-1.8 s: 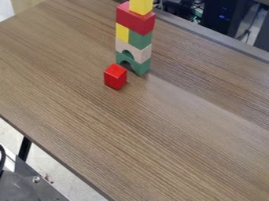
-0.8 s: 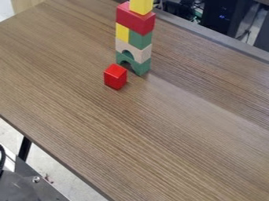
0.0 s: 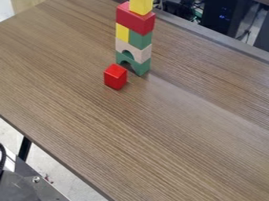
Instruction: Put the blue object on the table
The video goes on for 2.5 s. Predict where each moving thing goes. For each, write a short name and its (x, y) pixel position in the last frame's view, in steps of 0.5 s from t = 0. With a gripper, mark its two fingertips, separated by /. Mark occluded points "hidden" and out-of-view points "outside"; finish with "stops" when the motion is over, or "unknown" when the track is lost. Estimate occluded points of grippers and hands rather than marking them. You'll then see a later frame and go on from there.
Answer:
blue block: hidden (96, 0) (92, 6) (86, 23) (77, 35) (64, 37)
black gripper: outside (87, 3)/(111, 0) (79, 16)/(103, 6) (75, 31)/(96, 25) (67, 41)/(85, 37) (54, 44)/(71, 39)

